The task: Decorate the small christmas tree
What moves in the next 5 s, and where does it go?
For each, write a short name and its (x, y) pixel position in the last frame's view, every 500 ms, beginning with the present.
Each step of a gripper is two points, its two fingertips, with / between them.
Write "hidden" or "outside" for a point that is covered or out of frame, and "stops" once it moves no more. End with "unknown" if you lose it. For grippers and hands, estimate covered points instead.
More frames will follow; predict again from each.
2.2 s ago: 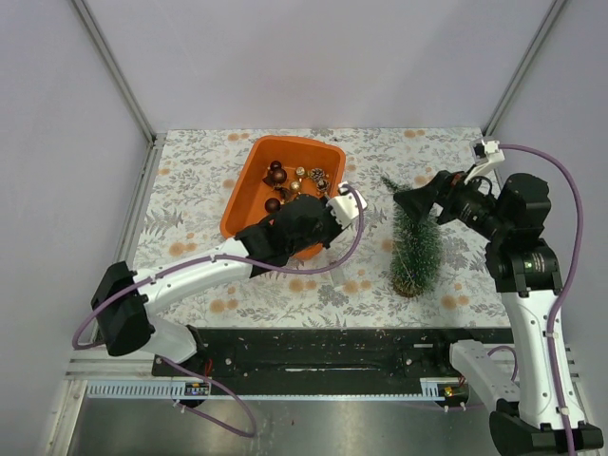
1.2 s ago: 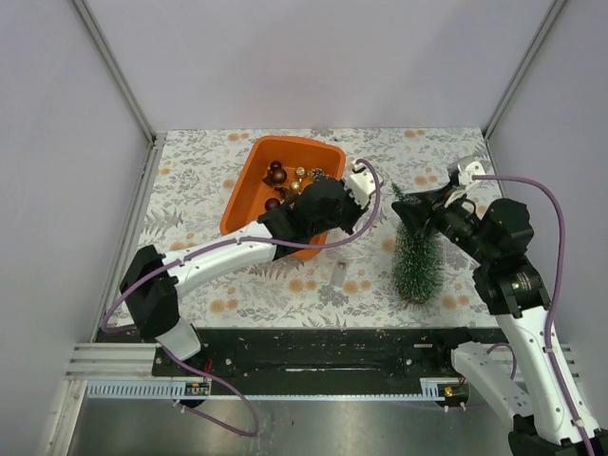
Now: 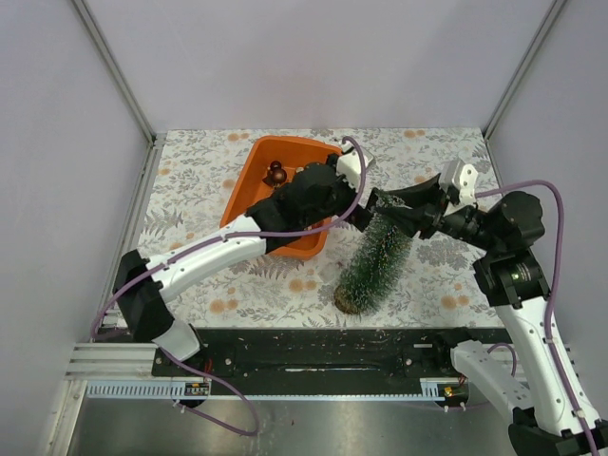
small green Christmas tree: (374, 258) (387, 241) (382, 244) (370, 210) (357, 190) (365, 188) (370, 192) (373, 195) stops
gold and brown ribbon garland: hidden (287, 215) (287, 215) (287, 215) (287, 215) (286, 215) (284, 210) (281, 206) (279, 200) (278, 193) (277, 190)
robot's left gripper: (353, 184)/(381, 207) (299, 175)/(329, 194) (267, 182)/(296, 199) (263, 195)/(290, 209) (276, 197)/(290, 205) (285, 202)/(286, 202) (279, 190)/(280, 191) (282, 193)/(282, 193) (282, 175)/(282, 175) (283, 165)/(283, 165) (275, 168)/(276, 168)
robot's right gripper: (376, 206)/(382, 193) (379, 204)/(385, 191) (373, 218)/(389, 193) (367, 206)/(388, 175) (377, 207)/(400, 174) (379, 217)/(404, 188) (383, 217)/(409, 193) (369, 178)/(399, 172) (369, 163)/(398, 160) (366, 165)/(390, 163) (376, 173)/(376, 173)

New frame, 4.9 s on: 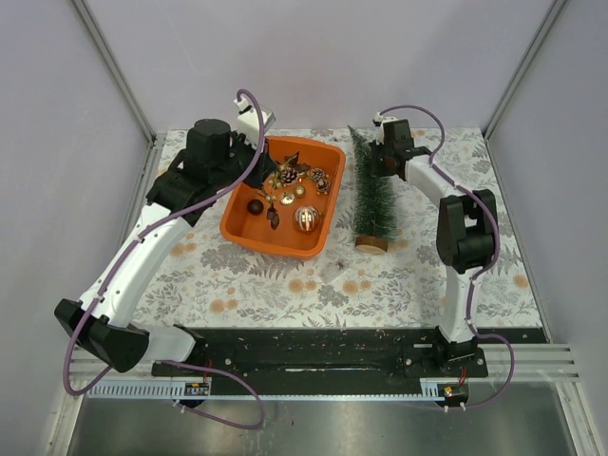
small green Christmas tree: (373, 195) (376, 199) (378, 203) (381, 207) (382, 218) (384, 230) stops
gold and brown ribbon garland: (277, 188) (275, 193) (273, 196) (271, 200) (274, 196) (278, 192) (289, 216) (294, 234) stops
robot's left gripper: (276, 165)/(276, 165) (273, 174)/(274, 174) (272, 175)/(273, 175) (273, 176)/(273, 176) (275, 171)/(276, 171) (285, 165)/(286, 166) (301, 165)/(302, 166) (282, 139)/(285, 142) (295, 220)/(307, 235) (292, 231)/(302, 244) (298, 235)/(304, 241)
robot's right gripper: (375, 172)/(375, 172) (387, 176)/(387, 176) (387, 204)/(387, 204) (389, 193)/(389, 193) (391, 219)/(397, 216) (395, 232)/(411, 227) (433, 231)/(451, 228) (417, 205)/(439, 200) (433, 219)/(457, 212) (437, 226)/(461, 219) (437, 226)/(458, 220)

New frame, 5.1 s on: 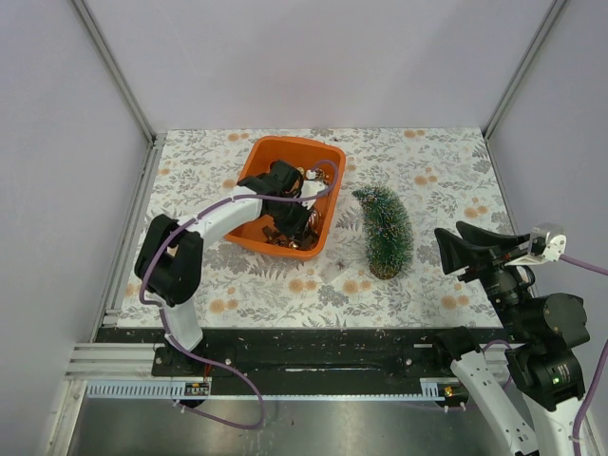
gold and brown ribbon garland: (292, 235) (292, 222) (307, 211) (289, 202) (326, 223) (364, 245) (395, 248) (412, 216) (404, 197) (397, 200) (398, 210)
robot's left gripper: (301, 238)/(302, 239) (298, 190)/(298, 190) (290, 163)/(290, 163) (274, 169)/(274, 170) (293, 182)/(294, 183) (359, 196)/(359, 197) (405, 187)/(405, 187) (426, 162)/(426, 163) (382, 130)/(382, 130) (350, 145)/(351, 147) (341, 195)/(350, 209)
robot's right gripper: (436, 226)/(457, 220) (439, 223)/(460, 216) (414, 217)/(436, 203) (380, 251)/(395, 228) (372, 268)/(383, 241) (377, 269)/(390, 239) (410, 252)/(438, 230) (418, 231)/(452, 219) (412, 217)/(446, 207) (409, 220)/(441, 210) (408, 221)/(439, 212)

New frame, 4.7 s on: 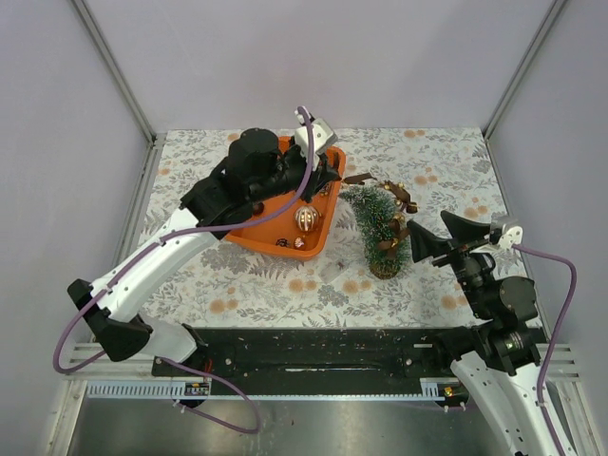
gold and brown ribbon garland: (395, 207) (400, 212) (406, 216) stops
robot's left gripper: (335, 171)/(338, 174) (354, 206)/(363, 224) (348, 212)/(355, 241) (286, 167)/(308, 196) (270, 187)/(295, 206) (252, 187)/(276, 198) (253, 198)/(274, 208) (290, 187)/(312, 197) (294, 195)/(319, 204) (299, 190)/(321, 205) (348, 204)/(358, 227)
robot's right gripper: (409, 220)/(441, 211) (411, 220)/(442, 213) (418, 216)/(451, 212) (428, 216)/(463, 212) (439, 223)/(474, 219) (439, 224)/(476, 220) (436, 227)/(472, 223) (436, 229)/(471, 225) (443, 197)/(481, 207) (454, 202)/(492, 218) (454, 206)/(491, 222)

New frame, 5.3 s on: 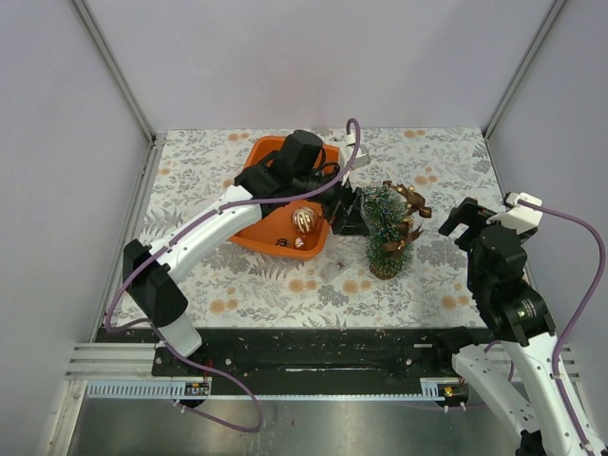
small green Christmas tree: (386, 231) (391, 206) (381, 197) (362, 205) (337, 227) (313, 249) (310, 252) (309, 253) (311, 252) (315, 252) (311, 248)
orange plastic bin: (283, 197) (283, 197) (283, 197) (283, 197) (283, 197) (283, 197) (283, 197) (311, 197) (346, 197) (366, 197) (371, 198)
gold and brown ribbon garland: (407, 217) (402, 164) hidden hidden hidden (306, 216) (305, 216) (304, 217) (303, 217) (302, 215) (300, 212)
large striped gold bauble: (305, 219) (305, 219) (305, 219) hidden hidden hidden hidden (338, 227) (353, 226) (379, 225) (384, 228)
robot's left gripper: (362, 210)/(372, 233) (374, 207)/(379, 214) (376, 206)/(381, 212) (342, 216)/(345, 226) (299, 264)/(297, 276) (282, 277)/(280, 289) (281, 278)/(279, 290) (280, 277)/(278, 290) (280, 277)/(278, 290) (288, 269)/(287, 281) (282, 263)/(280, 274)
robot's right gripper: (454, 209)/(491, 225) (454, 213)/(491, 228) (453, 214)/(490, 229) (444, 203)/(480, 217) (406, 183)/(441, 191) (346, 172)/(374, 178) (317, 176)/(345, 179) (352, 191)/(358, 192) (416, 193)/(425, 196) (425, 183)/(452, 194) (366, 185)/(397, 187)

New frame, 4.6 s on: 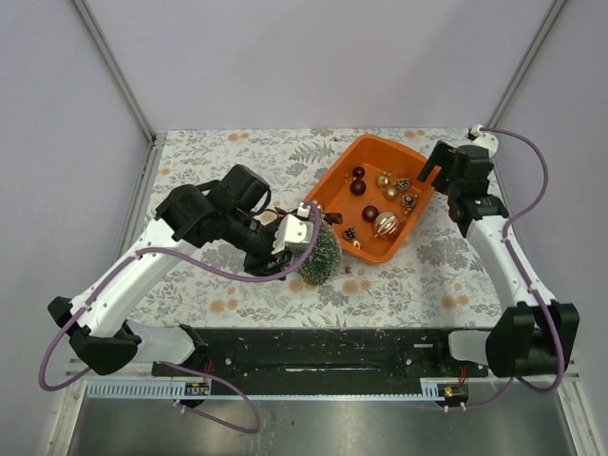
small green Christmas tree: (316, 252) (309, 249) (303, 256) (301, 255) (305, 253) (300, 251) (290, 252) (286, 254) (287, 253) (288, 249) (290, 246)
gold and brown ribbon garland: (302, 215) (299, 213) (295, 219) (297, 221) (309, 224) (301, 221) (283, 218) (277, 222) (278, 221) (282, 217) (289, 213)
robot's left gripper: (289, 267)/(287, 279) (276, 260)/(275, 272) (272, 278)/(270, 289) (273, 270)/(271, 283) (282, 253)/(279, 282) (271, 236)/(275, 274) (261, 229)/(273, 265) (240, 225)/(259, 262) (230, 244)/(246, 276) (259, 266)/(269, 286) (271, 239)/(283, 257)
robot's right gripper: (425, 169)/(455, 182) (343, 197)/(373, 196) (325, 215)/(354, 211) (328, 233)/(347, 207) (307, 252)/(316, 220) (313, 244)/(326, 211) (312, 237)/(328, 206) (314, 229)/(333, 200) (314, 228)/(334, 200) (306, 248)/(322, 224) (305, 251)/(315, 237)

